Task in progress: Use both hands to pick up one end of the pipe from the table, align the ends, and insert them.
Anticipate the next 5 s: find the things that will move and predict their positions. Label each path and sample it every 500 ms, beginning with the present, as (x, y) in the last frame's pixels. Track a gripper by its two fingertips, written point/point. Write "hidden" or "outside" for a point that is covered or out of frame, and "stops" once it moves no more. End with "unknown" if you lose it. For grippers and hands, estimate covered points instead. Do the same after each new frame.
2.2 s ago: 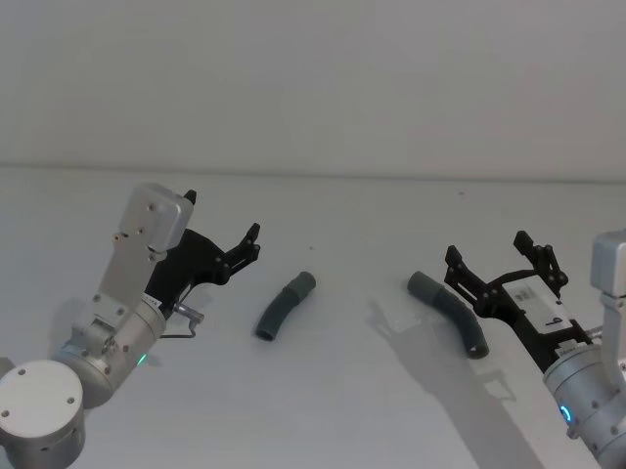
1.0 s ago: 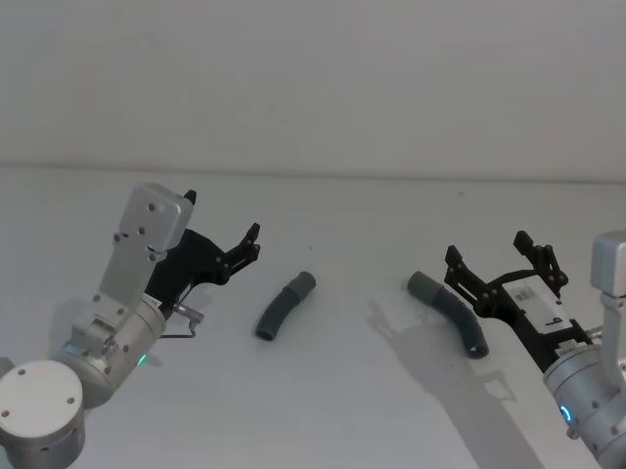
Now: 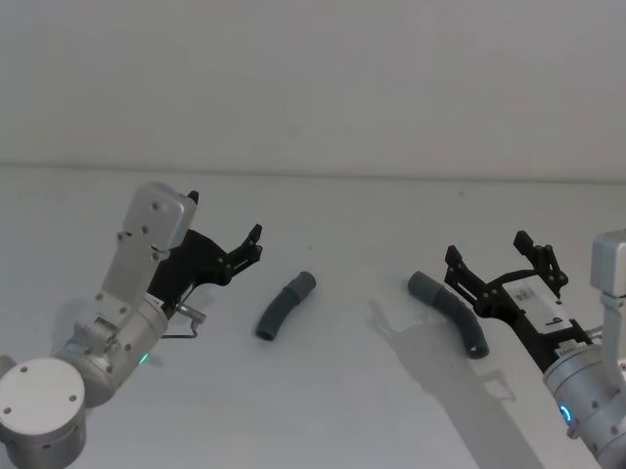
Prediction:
left gripper: (195, 192)/(258, 227) (221, 213)/(282, 250) (246, 232)/(302, 268) (263, 243)/(315, 275) (268, 248)/(320, 277) (270, 253)/(321, 281) (272, 258)/(322, 285) (278, 265)/(317, 287) (286, 273)/(311, 289) stops
right gripper: (451, 248)/(520, 234) (451, 248)/(520, 234) (451, 248)/(520, 234) (451, 246)/(520, 232) (451, 245)/(520, 230) (451, 244)/(520, 229) (452, 243)/(520, 229) (452, 245)/(520, 230) (451, 247)/(520, 233) (451, 264)/(515, 241) (452, 291)/(506, 254)

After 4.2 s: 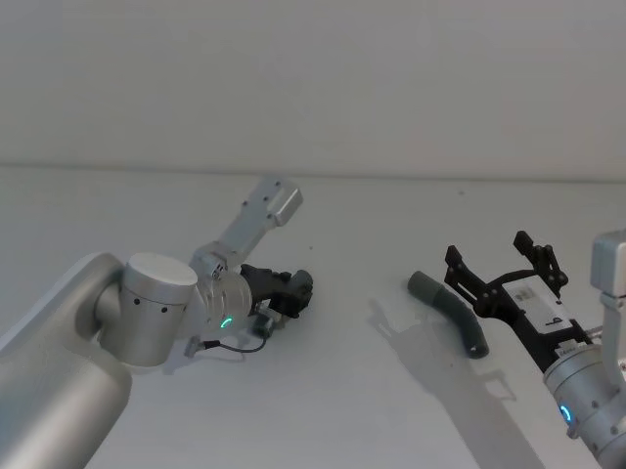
gray hose with white connector: (285, 300) (285, 300) (285, 300) (285, 300) (285, 300) (285, 300) (285, 300) (285, 300) (285, 298) (285, 296) (280, 280)
left gripper: (289, 276)/(308, 289) (289, 276)/(308, 289) (289, 276)/(308, 289) (289, 276)/(308, 289) (289, 276)/(308, 289) (289, 276)/(308, 289) (289, 276)/(308, 289) (289, 276)/(308, 289) (289, 274)/(308, 288) (289, 270)/(309, 285) (284, 255)/(304, 270)
right gripper: (451, 248)/(520, 234) (452, 275)/(511, 247) (453, 302)/(502, 260) (446, 312)/(493, 270) (435, 312)/(483, 279) (424, 312)/(472, 287) (421, 316)/(468, 292) (422, 315)/(463, 295) (432, 310)/(454, 299) (435, 306)/(454, 297) (433, 300)/(451, 291)

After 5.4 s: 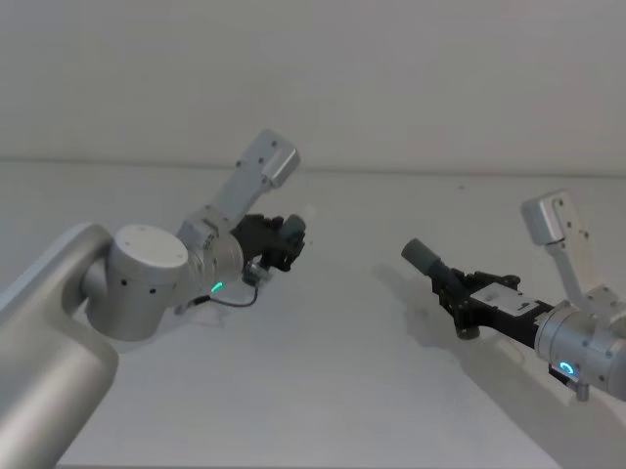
gray hose with white connector: (278, 243) (286, 220) (291, 228) (292, 242) (294, 259) (299, 271) (302, 276) (303, 279) (305, 280) stops
gray hose with wide socket: (445, 284) (446, 275) (440, 290) (437, 302) (436, 307) (432, 306) (429, 304) (429, 304) stops
left gripper: (281, 219)/(301, 235) (294, 194)/(314, 214) (306, 205)/(321, 227) (312, 220)/(323, 245) (317, 238)/(325, 264) (324, 251)/(330, 277) (327, 256)/(332, 284) (328, 259)/(333, 286) (330, 261)/(335, 288) stops
right gripper: (434, 281)/(453, 271) (433, 276)/(450, 259) (427, 293)/(439, 272) (424, 306)/(434, 282) (422, 312)/(432, 287) (419, 312)/(427, 288) (415, 310)/(423, 287) (415, 310)/(423, 286) (418, 309)/(426, 285) stops

